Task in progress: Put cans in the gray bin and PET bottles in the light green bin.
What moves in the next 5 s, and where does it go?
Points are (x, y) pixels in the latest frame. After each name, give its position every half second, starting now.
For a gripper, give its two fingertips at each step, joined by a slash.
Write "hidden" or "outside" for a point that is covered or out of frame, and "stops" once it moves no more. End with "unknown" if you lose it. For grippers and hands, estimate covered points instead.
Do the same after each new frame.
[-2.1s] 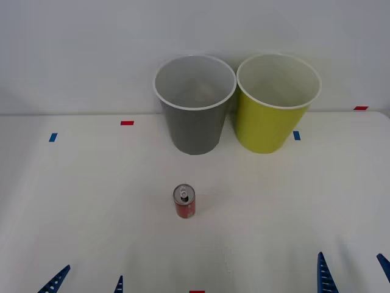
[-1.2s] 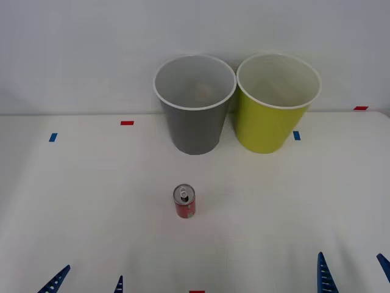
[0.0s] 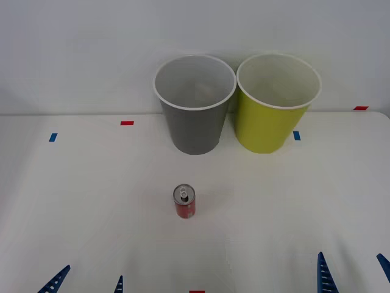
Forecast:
robot's left gripper: (119, 279)/(70, 269) (119, 279)/(70, 269) (114, 270)/(66, 259) (141, 257)/(102, 232) (164, 239)/(131, 212) (182, 234)/(152, 205) (194, 222)/(167, 194) (203, 211)/(175, 184) (206, 207)/(177, 182) (196, 197)/(188, 190) (195, 195)/(195, 195)

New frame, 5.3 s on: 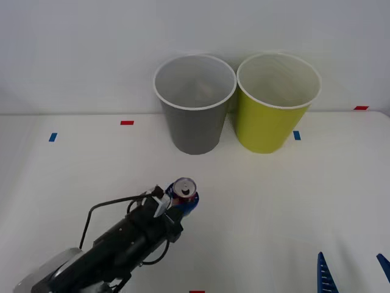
red soda can: (184, 197) (170, 173) (146, 156) (124, 110) (142, 69) (171, 40) (202, 27) (213, 20) (211, 15) (208, 34) hidden
robot's left gripper: (192, 189)/(192, 188) (178, 164)/(177, 164) (155, 148)/(154, 148) (135, 103)/(134, 103) (150, 59)/(149, 58) (181, 36)/(181, 36) (217, 20)/(216, 19) (223, 9)/(222, 8) (218, 9)/(218, 8) (228, 21)/(200, 8) (208, 37)/(168, 15)

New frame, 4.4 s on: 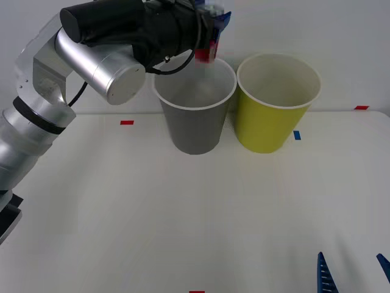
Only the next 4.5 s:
robot's left gripper: (227, 16)/(205, 6) (216, 33)/(176, 11) (175, 62)/(133, 41) (156, 118)/(113, 99) (140, 160)/(97, 145) (132, 176)/(88, 160) (124, 219)/(79, 204) (104, 267)/(56, 255) (102, 275)/(52, 263) (102, 275)/(52, 263)

